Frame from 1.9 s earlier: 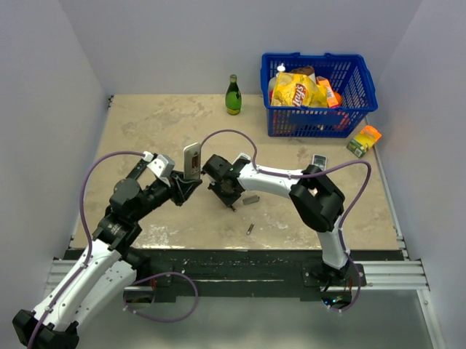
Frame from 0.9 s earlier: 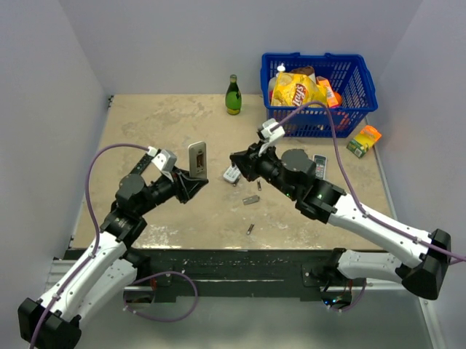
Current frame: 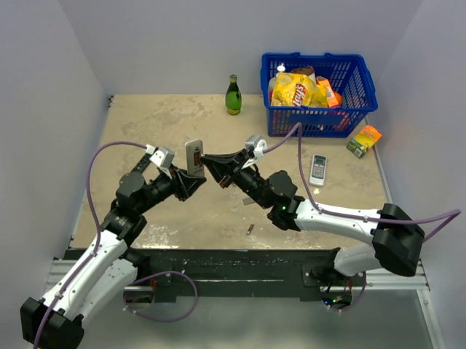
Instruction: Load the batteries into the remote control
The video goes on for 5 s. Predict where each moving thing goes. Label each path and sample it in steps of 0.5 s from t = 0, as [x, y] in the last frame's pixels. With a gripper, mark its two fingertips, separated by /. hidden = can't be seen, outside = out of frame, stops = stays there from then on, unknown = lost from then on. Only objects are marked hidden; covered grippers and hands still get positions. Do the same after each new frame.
beige remote control: [195, 160] [194, 160] [192, 159] [189, 158] [187, 160] [185, 163] [185, 164] [187, 164] [190, 165] [191, 170] [189, 183]
small black battery: [201, 159] [198, 157] [196, 156] hidden hidden hidden hidden hidden [215, 193] [226, 201] [225, 208]
robot's left gripper: [200, 174]/[205, 177] [200, 174]/[204, 177] [198, 174]/[202, 176] [194, 173]/[199, 176] [193, 175]/[198, 178] [192, 178]/[196, 180] [191, 179]/[196, 181] [197, 180]/[201, 182] [200, 181]/[204, 183] [197, 184]/[201, 185] [197, 199]/[201, 199]
robot's right gripper: [202, 157]/[203, 155] [199, 153]/[201, 151] [196, 151]/[197, 150] [190, 152]/[192, 151] [190, 154]/[192, 153] [188, 156]/[191, 155] [186, 159]/[191, 156] [188, 159]/[193, 156] [191, 159]/[199, 155] [206, 165]/[231, 155] [225, 185]/[240, 175]

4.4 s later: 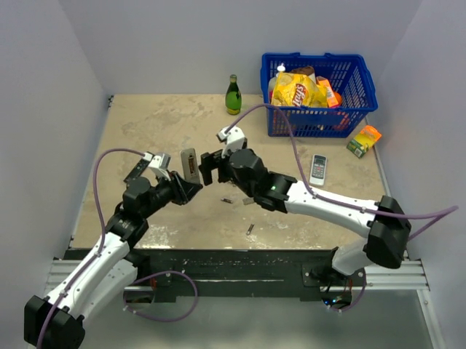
beige remote control: [191, 168] [190, 181] [181, 182] [170, 178] [159, 175] [147, 175] [164, 178] [185, 183] stops
small black battery: [226, 201] [225, 207] [222, 217] [218, 229] [216, 238] hidden hidden hidden hidden [186, 177] [185, 178]
robot's left gripper: [197, 184]/[201, 184] [197, 197]/[201, 198] [192, 197]/[195, 198] [189, 200]/[193, 200] [166, 183]/[170, 183] [160, 186]/[164, 185] [180, 191]/[184, 192] [194, 197]/[198, 198] [197, 193]/[200, 195] stops
robot's right gripper: [200, 165]/[224, 154] [224, 181]/[241, 170] [220, 208]/[226, 201] [216, 220]/[223, 209] [213, 239]/[219, 226] [216, 237]/[216, 236] [224, 222]/[224, 221] [213, 189]/[213, 188] [195, 175]/[196, 174] [185, 171]/[186, 171] [184, 174]/[184, 173]

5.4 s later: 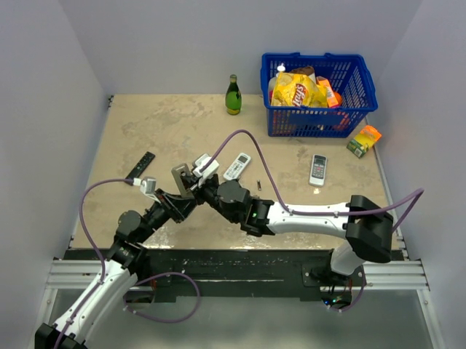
small black battery: [259, 185] [259, 185] [259, 185] [259, 185] [259, 185] hidden hidden hidden [259, 185] [260, 185] [256, 177]
robot's right gripper: [185, 176]/[186, 176] [185, 179]/[185, 179] [181, 179]/[184, 176] [184, 178]/[189, 175] [184, 177]/[190, 174] [207, 175]/[223, 168] [237, 186]/[249, 181] [252, 184]/[259, 182] [256, 180]/[261, 178] [258, 179]/[260, 179] [255, 171]/[255, 171]

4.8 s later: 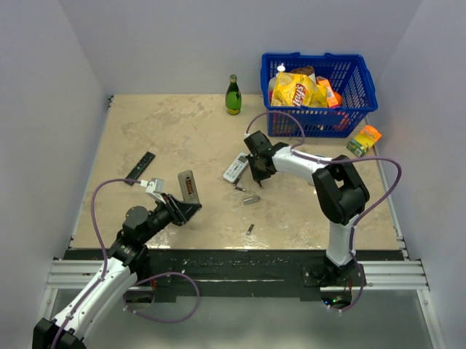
small black battery: [260, 184] [234, 176] [201, 178] [189, 179] [188, 181] [188, 181] [188, 182] [190, 182] [190, 183] [190, 183] hidden
robot's right gripper: [258, 179]/[259, 178] [225, 164]/[225, 164] [197, 173]/[198, 173] [186, 174]/[186, 174] [187, 172]/[188, 171] [188, 175]/[188, 175] [188, 177]/[188, 177] [190, 175]/[191, 175] [188, 176]/[189, 175] stops

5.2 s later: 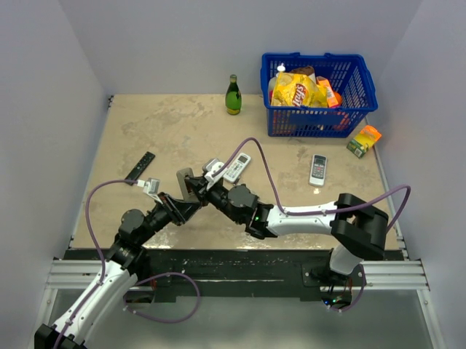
robot's right gripper: [188, 178]/[188, 178] [188, 179]/[189, 178] [187, 181]/[190, 180] [188, 181]/[193, 179] [188, 182]/[197, 177] [184, 180]/[195, 174] [187, 181]/[199, 173] [186, 181]/[199, 172] [180, 181]/[193, 171] [176, 182]/[189, 172] [176, 186]/[188, 176]

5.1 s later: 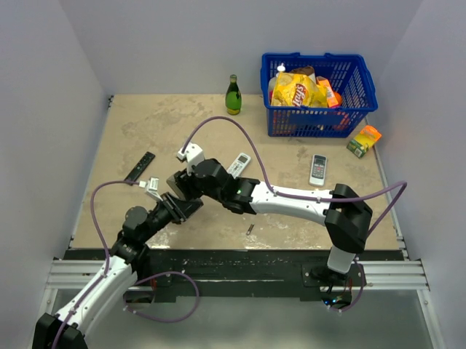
beige remote control: [183, 189] [187, 194] [189, 196] [191, 197] [192, 197] [192, 197] [193, 197] [192, 197] [191, 198] stops
robot's left gripper: [199, 203]/[202, 202] [201, 208]/[204, 208] [202, 210]/[205, 209] [204, 211]/[207, 211] [205, 211]/[207, 211] [205, 211]/[207, 211] [205, 211]/[207, 212] [204, 211]/[206, 212] [202, 212]/[205, 213] [199, 214]/[202, 214] [197, 211]/[200, 211]
robot's right gripper: [177, 188]/[189, 177] [181, 192]/[193, 181] [183, 192]/[194, 181] [179, 193]/[191, 183] [188, 183]/[192, 180] [188, 183]/[190, 182] [189, 184]/[189, 183] [188, 184]/[189, 183] [185, 189]/[185, 189] [188, 187]/[188, 187] [189, 192]/[189, 192]

